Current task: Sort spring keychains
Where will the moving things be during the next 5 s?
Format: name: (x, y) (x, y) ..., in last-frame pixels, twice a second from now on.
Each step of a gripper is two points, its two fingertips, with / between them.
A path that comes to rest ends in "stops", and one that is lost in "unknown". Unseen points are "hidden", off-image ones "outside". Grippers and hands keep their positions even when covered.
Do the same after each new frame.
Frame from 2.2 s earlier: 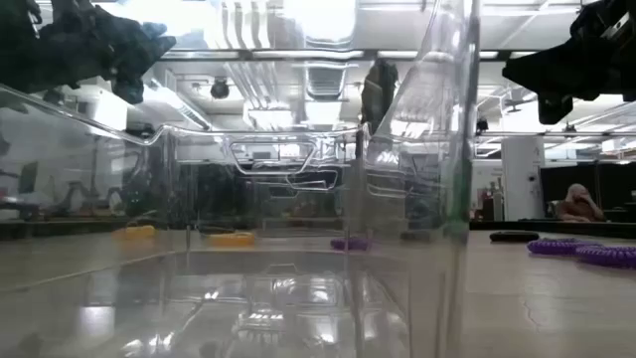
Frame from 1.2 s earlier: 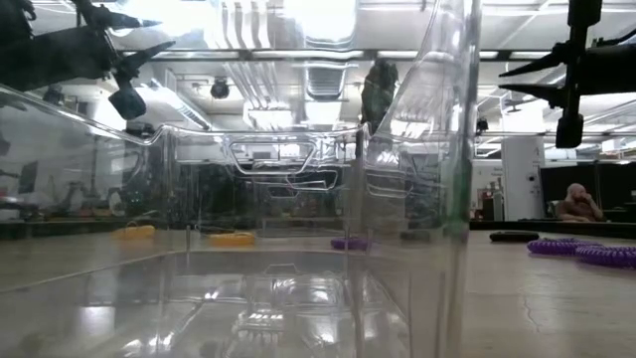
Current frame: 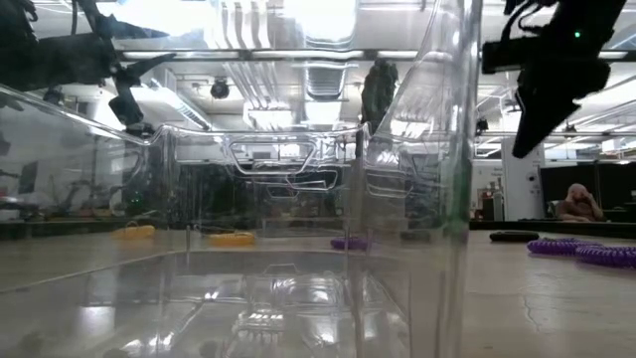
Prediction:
black spring keychain: (515, 237) (515, 237) (515, 237) (515, 237) (512, 237) (499, 226) (453, 174) (408, 122) (333, 101) (306, 149) (312, 204)
robot's left gripper: (178, 60)/(175, 43) (178, 60)/(175, 43) (179, 63)/(176, 47) (179, 65)/(176, 49) (180, 66)/(177, 50) (181, 73)/(179, 56) (182, 75)/(180, 58) (182, 76)/(180, 60) (182, 77)/(180, 61) (182, 78)/(180, 61) (187, 108)/(190, 92)
robot's right gripper: (517, 160)/(516, 159) (469, 114)/(472, 117) (511, 170)/(514, 173) (535, 220)/(532, 219) (529, 239)/(524, 237) (504, 225)/(500, 224) (518, 250)/(514, 248) (453, 192)/(453, 192) (329, 73)/(329, 73) (305, 161)/(307, 162) (279, 115)/(292, 124)

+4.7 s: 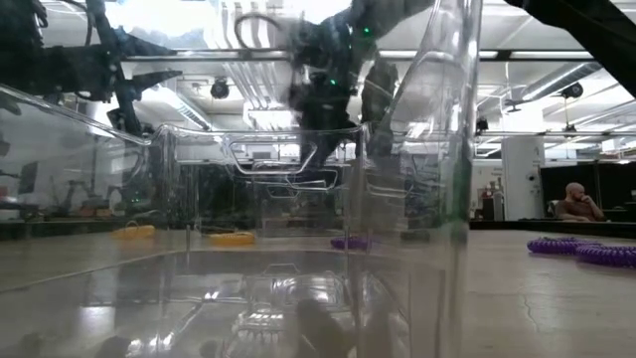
black spring keychain: (306, 179) (315, 220) (317, 229) stops
black spring keychain: (216, 230) (216, 230) (216, 230) (216, 230) (216, 230) (216, 230) (216, 229) (219, 180) (255, 117) (278, 173) (280, 207)
robot's left gripper: (183, 79)/(181, 63) (188, 108)/(194, 94) (209, 140)/(213, 133) (203, 192)/(202, 193) (211, 214)/(209, 217) (212, 220)/(211, 223) (205, 233)/(205, 233) (190, 182)/(190, 182) (263, 103)/(263, 103) (275, 152)/(277, 151) (276, 102)/(281, 98)
robot's right gripper: (301, 166)/(308, 168) (279, 82)/(292, 95) (288, 55)/(298, 70) (295, 47)/(305, 63) (298, 45)/(308, 61) (298, 45)/(308, 61) (297, 44)/(308, 60) (306, 49)/(316, 65) (341, 65)/(352, 79) (356, 61)/(367, 74) (394, 102)/(402, 108)

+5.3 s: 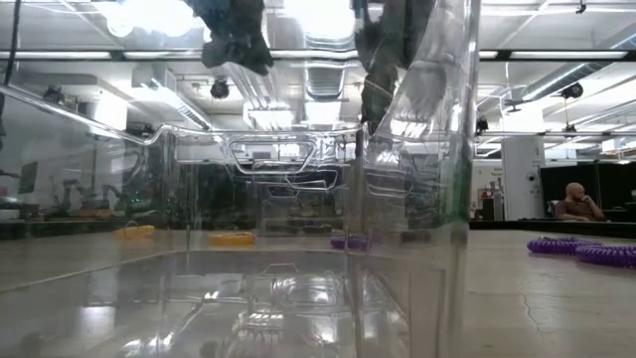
black spring keychain: (416, 236) (416, 236) (416, 236) (419, 235) (419, 202) (364, 111) (326, 145) (318, 204) (315, 226) stops
robot's right gripper: (426, 120)/(431, 135) (423, 155)/(438, 170) (429, 207)/(451, 214) (431, 241)/(455, 244) (442, 227)/(443, 228) (358, 99)/(359, 100) (314, 138)/(317, 139) (313, 112)/(327, 119) (396, 68)/(409, 84) (538, 136)/(550, 143) (575, 203)/(593, 207)

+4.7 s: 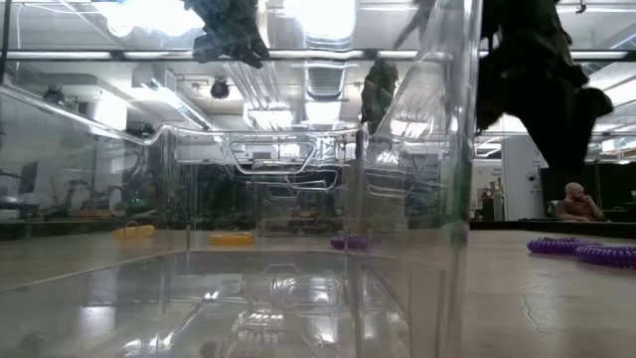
purple spring keychain: (563, 247) (563, 247) (566, 247) (569, 247) (494, 173) hidden hidden hidden hidden hidden hidden
robot's right gripper: (559, 170)/(574, 176) (559, 217)/(581, 223) (574, 248)/(594, 250) (578, 256)/(580, 256) (480, 174)/(480, 174) (392, 52)/(392, 52) outside outside outside (613, 106)/(594, 125) (610, 194)/(599, 209)

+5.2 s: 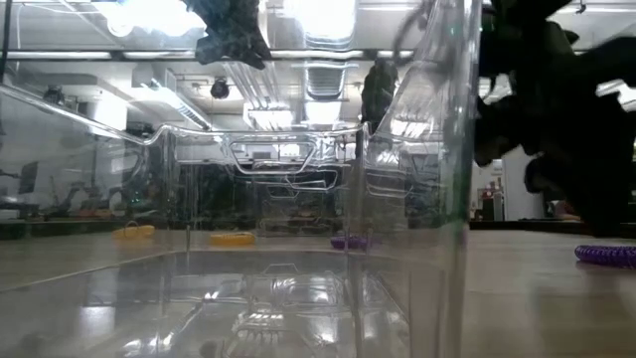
purple spring keychain: (610, 257) (608, 217) (605, 168) (603, 128) hidden hidden hidden hidden hidden hidden hidden
robot's right gripper: (623, 225)/(611, 239) (603, 258)/(593, 264) (560, 252)/(559, 252) (614, 85)/(614, 86) outside outside outside outside (500, 89)/(498, 92) (362, 116)/(366, 124) (438, 37)/(453, 76)

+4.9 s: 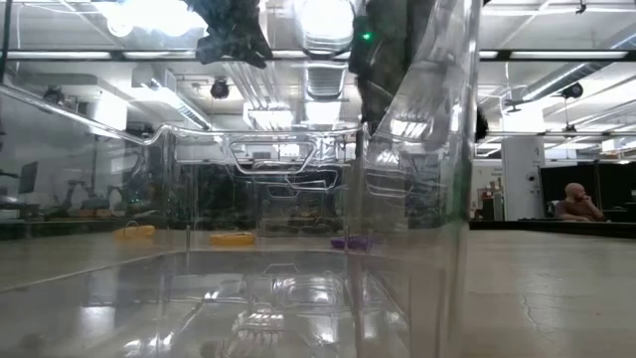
purple spring keychain: (352, 244) (352, 244) (352, 244) (352, 244) (355, 244) (384, 185) hidden hidden hidden hidden hidden
robot's left gripper: (264, 65)/(270, 58) (263, 66)/(269, 59) (263, 66)/(269, 59) (264, 65)/(269, 59) (264, 65)/(269, 58) (264, 65)/(270, 58) (264, 65)/(270, 58) (264, 65)/(270, 58) (264, 65)/(269, 58) (263, 66)/(268, 59) (243, 86)/(246, 79)
robot's right gripper: (417, 71)/(432, 105) (393, 168)/(411, 183) (358, 201)/(380, 213) (364, 230)/(382, 237) (376, 252)/(384, 254) (409, 196)/(409, 196) (525, 25)/(525, 26) outside outside outside outside

